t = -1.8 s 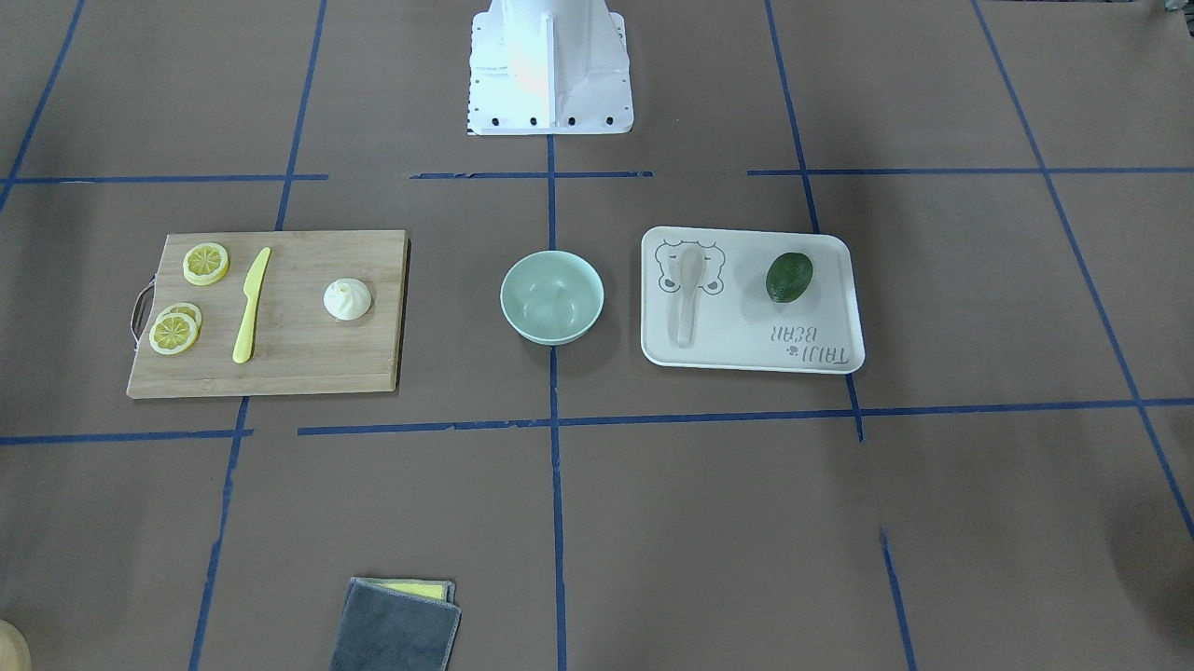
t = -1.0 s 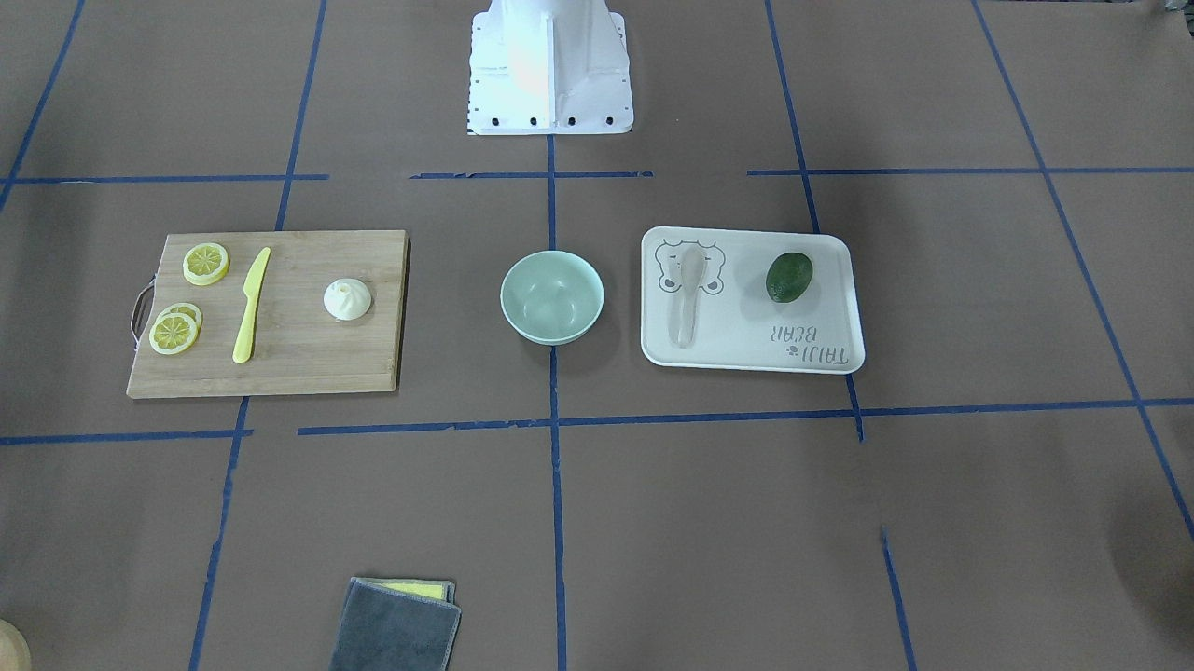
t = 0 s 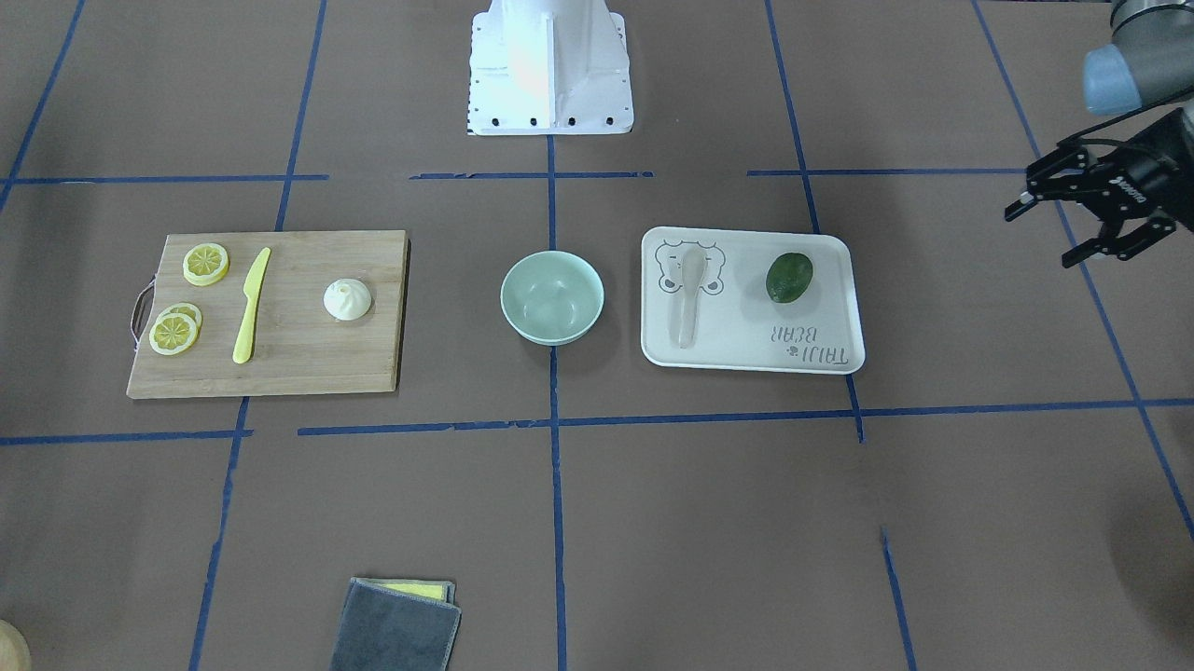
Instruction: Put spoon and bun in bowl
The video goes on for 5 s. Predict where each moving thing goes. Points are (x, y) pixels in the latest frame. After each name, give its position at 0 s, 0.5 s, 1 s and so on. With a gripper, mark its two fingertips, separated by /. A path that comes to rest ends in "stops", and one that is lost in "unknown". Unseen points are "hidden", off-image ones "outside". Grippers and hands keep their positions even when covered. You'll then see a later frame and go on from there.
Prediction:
white spoon: (688, 291) (688, 291) (688, 291) (688, 291) (688, 291) (688, 291) (662, 285) (636, 280) (588, 293) (534, 315) (536, 316)
robot's left gripper: (1051, 262)/(997, 219) (842, 281)/(791, 243) (741, 304)/(684, 281) (718, 325)/(663, 305) (713, 338)/(666, 323) (703, 333)/(673, 324) (694, 324)/(671, 317) (669, 304)/(657, 300) (566, 301)/(553, 296) (545, 313)/(519, 301) (577, 326)/(519, 301)

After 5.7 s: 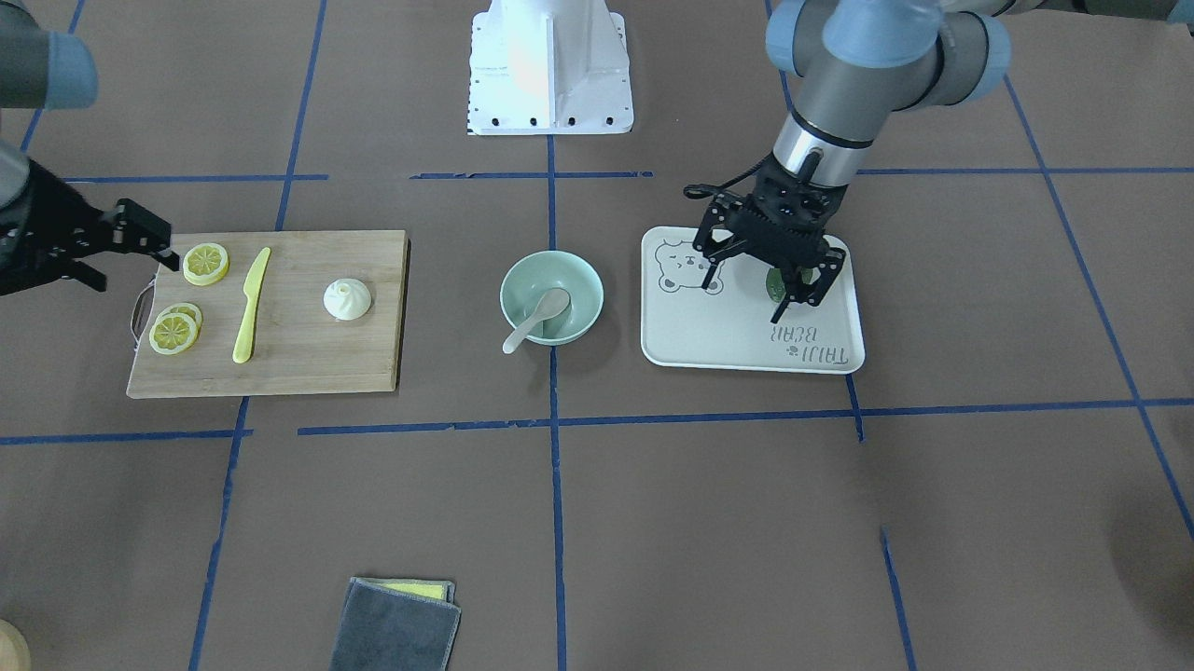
white bun: (347, 298) (347, 298) (347, 298) (347, 298) (347, 298) (349, 298) (403, 292) (457, 286) (524, 284) (567, 286) (568, 288)
robot's left gripper: (769, 319)/(706, 288) (837, 314)/(771, 284) (847, 314)/(780, 285) (848, 314)/(781, 284) (850, 311)/(781, 281) (856, 307)/(787, 277) (857, 306)/(788, 276) (870, 299)/(799, 269) (881, 294)/(807, 263) (881, 293)/(807, 263) (1005, 283)/(926, 253)
robot's right gripper: (171, 265)/(103, 284) (324, 262)/(260, 277) (359, 287)/(294, 296) (369, 291)/(303, 296) (373, 291)/(313, 295) (361, 295)/(335, 296) (367, 288)/(357, 289) (441, 276)/(432, 277) (542, 278)/(523, 278) (569, 278)/(521, 277) (462, 268)/(396, 264)

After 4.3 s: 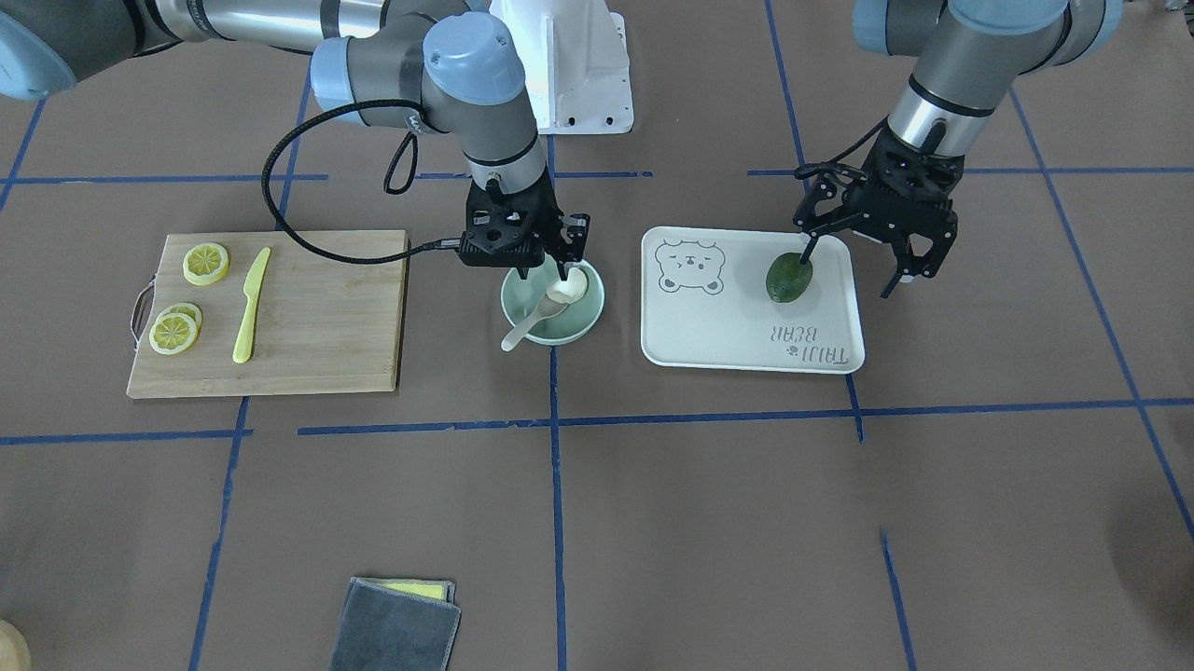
robot's left gripper: (881, 293)/(807, 263) (921, 291)/(846, 263) (1116, 259)/(1035, 226) outside/(1119, 220) outside/(1185, 224) outside outside outside outside outside outside
robot's right gripper: (563, 279)/(526, 278) (537, 274)/(473, 271) (336, 261)/(267, 260) (97, 250)/(14, 260) outside outside stops

